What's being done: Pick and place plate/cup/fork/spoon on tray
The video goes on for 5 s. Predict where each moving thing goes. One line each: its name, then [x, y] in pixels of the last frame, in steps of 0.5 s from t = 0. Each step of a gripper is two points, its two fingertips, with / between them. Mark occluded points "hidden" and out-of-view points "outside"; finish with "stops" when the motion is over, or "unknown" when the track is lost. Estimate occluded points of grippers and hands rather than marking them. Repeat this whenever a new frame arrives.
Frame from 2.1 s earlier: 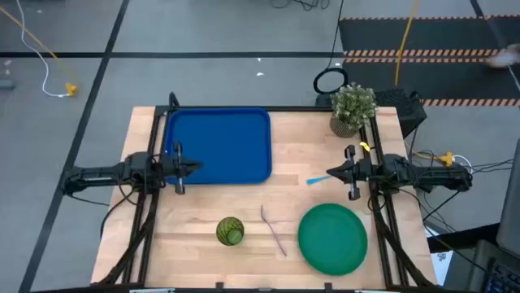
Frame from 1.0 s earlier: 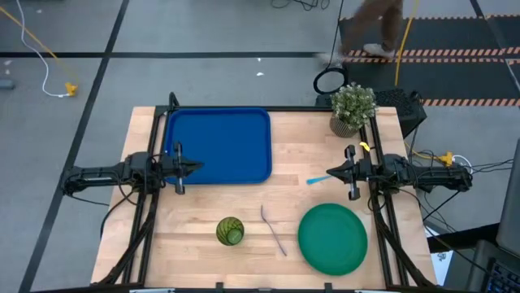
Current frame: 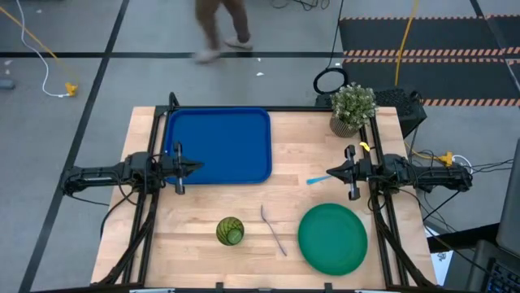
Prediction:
robot's left gripper: [204, 165]/[204, 165] [204, 165]/[204, 165] [204, 163]/[204, 164] [187, 160]/[187, 160] [195, 167]/[194, 167] [219, 190]/[219, 191] [227, 214]/[227, 215] [225, 225]/[223, 230] [228, 233]/[222, 245] [226, 239]/[220, 252] [224, 236]/[218, 248]

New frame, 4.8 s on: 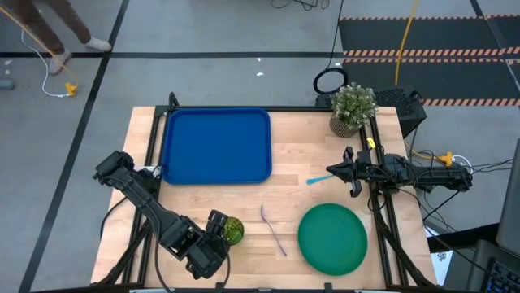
green glass cup: [230, 231] [230, 231] [230, 231] [232, 224] [227, 203] hidden hidden hidden hidden [175, 104] [175, 109]
robot's left gripper: [224, 236]/[218, 249] [227, 235]/[220, 246] [226, 238]/[222, 243] [226, 234]/[225, 235] [221, 212]/[220, 213] [210, 169]/[210, 170] [200, 139]/[200, 139] [190, 122]/[190, 122] [183, 114]/[183, 114] [177, 104]/[178, 104] [185, 116]/[185, 116]

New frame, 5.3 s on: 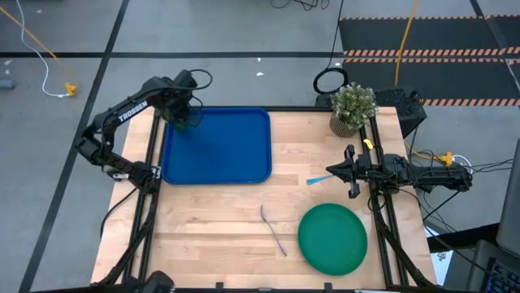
robot's left gripper: [182, 119]/[183, 119] [182, 116]/[183, 116] [180, 109]/[186, 112] [182, 99]/[188, 104] [192, 103]/[198, 108] [212, 132]/[218, 138] [236, 165]/[241, 173] [244, 173]/[248, 181] stops
robot's right gripper: [326, 170]/[326, 170] [326, 170]/[326, 170] [326, 168]/[326, 168] [327, 165]/[327, 165] [323, 172]/[323, 169] [320, 191]/[320, 186] [325, 227]/[323, 222] [346, 265]/[345, 259] [356, 274]/[354, 268] [355, 275]/[352, 269] [354, 276]/[349, 268]

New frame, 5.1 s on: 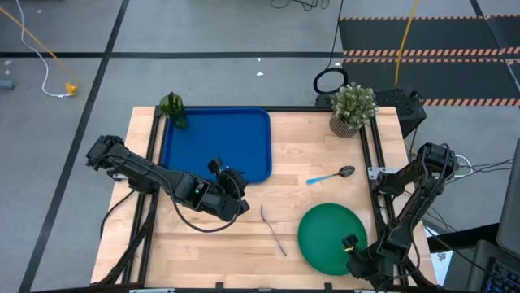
green round plate: [332, 239] [330, 230] [322, 216] [297, 184] [270, 165] [246, 151] [232, 150] [217, 148] [208, 148] stops
robot's left gripper: [245, 172]/[249, 180] [245, 171]/[250, 179] [244, 168]/[248, 176] [230, 170]/[233, 178] [222, 171]/[226, 179] [217, 163]/[222, 170] [215, 157]/[221, 164] stops
robot's right gripper: [354, 275]/[349, 267] [351, 268]/[351, 267] [341, 245]/[341, 245] [310, 213]/[310, 213] [286, 193]/[286, 193] [262, 174]/[262, 174] [237, 172]/[237, 172] [223, 170]/[223, 170] [223, 170]/[223, 170] [223, 170]/[222, 170] [222, 169]/[220, 166]

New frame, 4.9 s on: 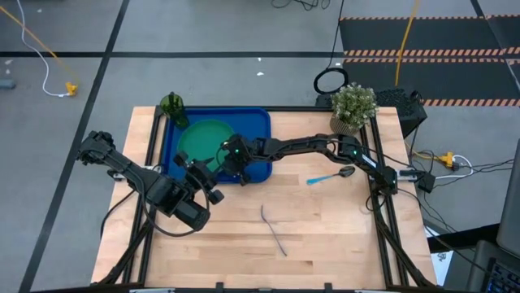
robot's left gripper: [214, 158]/[221, 165] [215, 158]/[221, 165] [222, 166]/[228, 174] [228, 176]/[233, 183] [241, 190]/[245, 198] [247, 193]/[251, 202] stops
robot's right gripper: [222, 169]/[221, 167] [224, 168]/[222, 164] [241, 184]/[241, 179] [258, 203]/[259, 198] [268, 221]/[269, 216] [270, 226]/[271, 221] [269, 224]/[271, 220] [268, 224]/[270, 220] [265, 226]/[267, 221] [264, 228]/[267, 221] [265, 230]/[269, 220]

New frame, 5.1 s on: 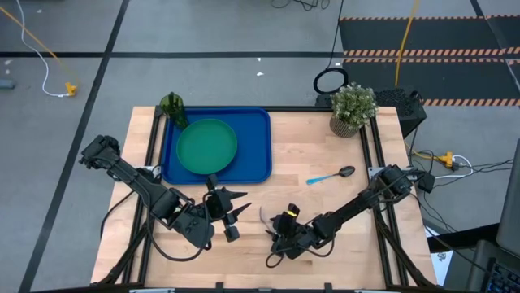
purple metal fork: [272, 231] [272, 230] [272, 229] [273, 227] [274, 226] [275, 220] [277, 211] stops
robot's left gripper: [248, 193]/[251, 203] [248, 194]/[251, 203] [248, 193]/[251, 203] [248, 193]/[251, 203] [248, 193]/[251, 203] [246, 193]/[249, 202] [246, 200]/[248, 210] [246, 194]/[249, 209] [258, 200]/[259, 213] [259, 209]/[259, 212] [258, 212]/[258, 212]
robot's right gripper: [265, 230]/[270, 220] [265, 227]/[267, 223] [267, 224]/[267, 223] [267, 226]/[270, 217] [270, 225]/[272, 221] [272, 219]/[272, 218] [275, 207]/[275, 207] [278, 200]/[278, 200] [277, 206]/[277, 206] [276, 206]/[276, 206] [277, 211]/[276, 205]

